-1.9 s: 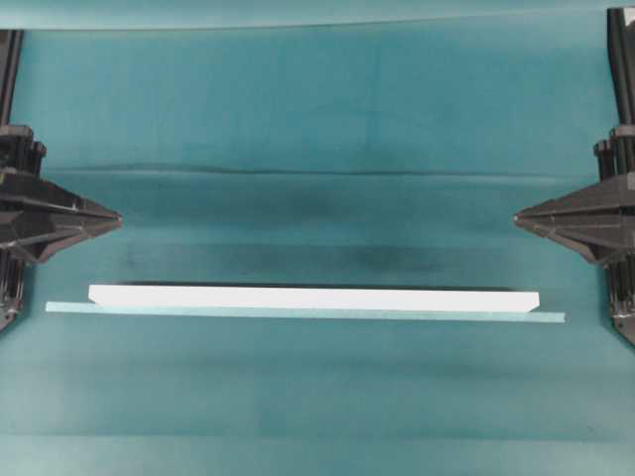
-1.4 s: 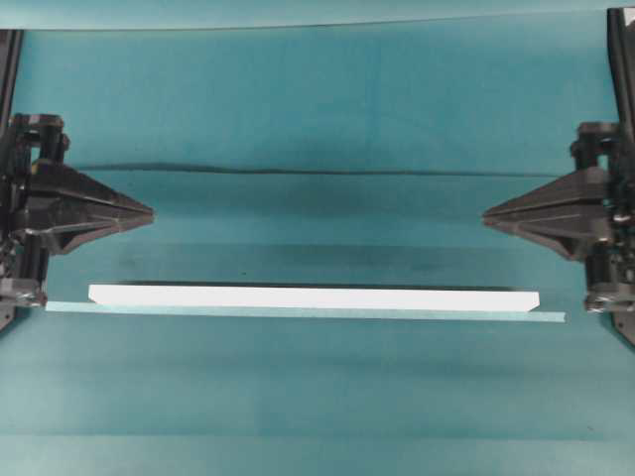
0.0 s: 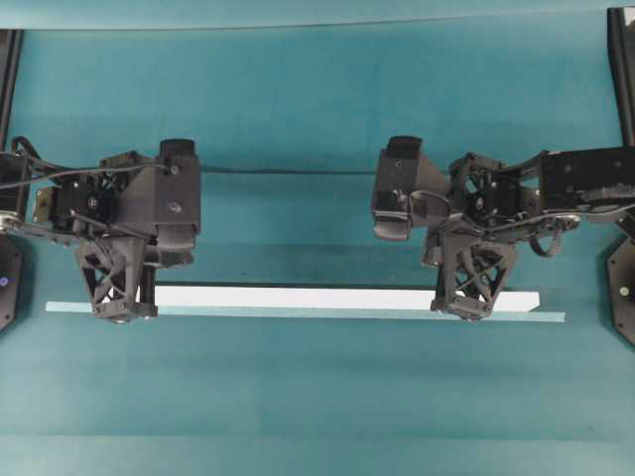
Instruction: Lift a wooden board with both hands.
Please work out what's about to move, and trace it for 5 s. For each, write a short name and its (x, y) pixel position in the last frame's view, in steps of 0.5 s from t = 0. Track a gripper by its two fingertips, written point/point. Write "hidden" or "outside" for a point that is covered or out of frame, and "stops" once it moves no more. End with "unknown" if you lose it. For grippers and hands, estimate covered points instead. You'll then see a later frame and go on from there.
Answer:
long white board: (314, 298) (314, 298) (314, 298) (314, 298) (314, 298) (314, 298) (314, 298) (314, 298) (314, 295) (314, 290) (309, 273)
left gripper: (192, 262)/(192, 255) (191, 296)/(192, 244) (196, 308)/(197, 259) (200, 312)/(201, 264) (199, 313)/(201, 267) (196, 314)/(198, 269) (200, 313)/(201, 274) (204, 304)/(204, 285) (204, 303)/(204, 284) (202, 298)/(202, 278) (189, 282)/(189, 261)
right gripper: (421, 264)/(421, 256) (420, 298)/(421, 245) (414, 307)/(415, 258) (413, 318)/(414, 271) (412, 321)/(413, 275) (410, 322)/(411, 277) (409, 318)/(409, 280) (408, 309)/(408, 289) (407, 306)/(407, 287) (409, 302)/(409, 281) (414, 286)/(414, 264)

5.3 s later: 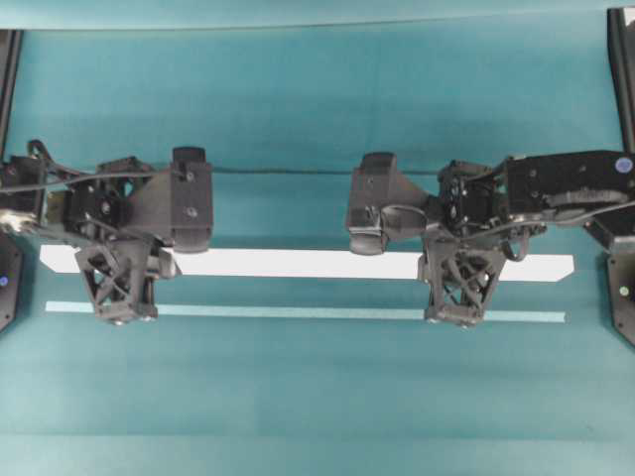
long white board: (307, 263) (308, 244) (311, 223) (313, 208) (313, 205) (314, 204) (310, 217) (305, 245) (306, 264) (311, 273) (314, 282)
left gripper: (181, 273)/(181, 250) (171, 255)/(171, 229) (157, 236)/(157, 206) (143, 222)/(143, 190) (140, 219)/(140, 187) (140, 218)/(140, 185) (150, 231)/(150, 200) (169, 257)/(169, 232) (186, 275)/(186, 254) (198, 282)/(198, 262) (205, 289)/(205, 270)
right gripper: (417, 277)/(417, 253) (425, 258)/(425, 232) (435, 238)/(435, 208) (442, 224)/(442, 192) (443, 222)/(443, 190) (444, 221)/(444, 188) (436, 232)/(436, 201) (417, 257)/(417, 231) (406, 276)/(406, 254) (402, 284)/(402, 263) (402, 293)/(402, 273)

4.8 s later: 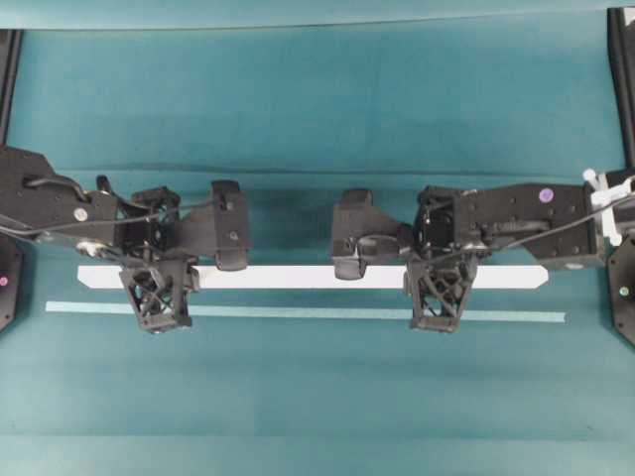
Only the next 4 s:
long white board: (313, 277) (315, 286) (315, 290) stops
left gripper: (201, 286)/(201, 266) (207, 292)/(207, 274) (208, 297)/(208, 279) (208, 301)/(208, 283) (207, 302)/(207, 282) (206, 302)/(206, 280) (198, 310)/(198, 266) (192, 308)/(192, 256) (186, 295)/(187, 236)
right gripper: (402, 288)/(402, 267) (401, 297)/(401, 278) (401, 302)/(401, 283) (400, 306)/(400, 287) (400, 307)/(400, 287) (397, 316)/(399, 279) (395, 321)/(397, 273) (397, 314)/(399, 263) (406, 294)/(409, 237)

